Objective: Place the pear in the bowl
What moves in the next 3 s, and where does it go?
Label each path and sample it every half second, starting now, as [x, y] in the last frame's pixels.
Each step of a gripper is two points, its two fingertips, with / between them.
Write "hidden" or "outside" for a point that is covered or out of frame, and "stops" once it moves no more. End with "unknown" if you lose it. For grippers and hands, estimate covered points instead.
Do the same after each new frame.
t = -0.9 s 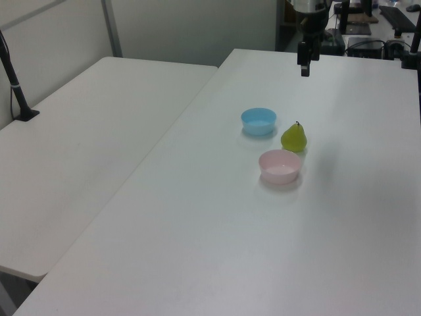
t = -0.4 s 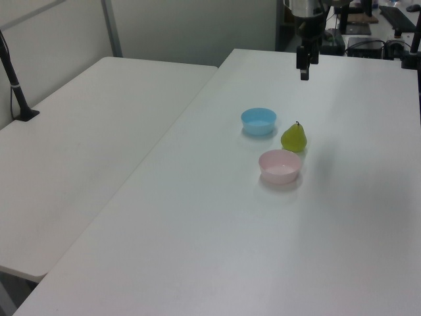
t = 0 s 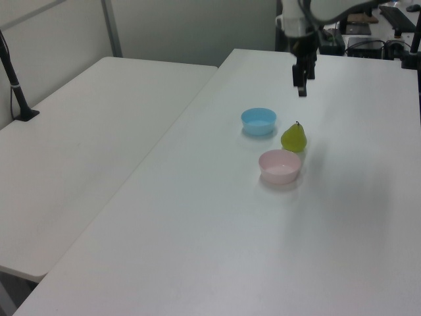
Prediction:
green pear: [294, 138] [294, 138] [294, 139] [293, 138] [287, 129] [282, 146] [277, 159]
gripper: [311, 82]/[303, 98] [298, 117]/[293, 134] [294, 132]/[293, 149] [293, 134]/[294, 148] [286, 118]/[286, 131] [281, 142]/[282, 157] [279, 148]/[280, 167]

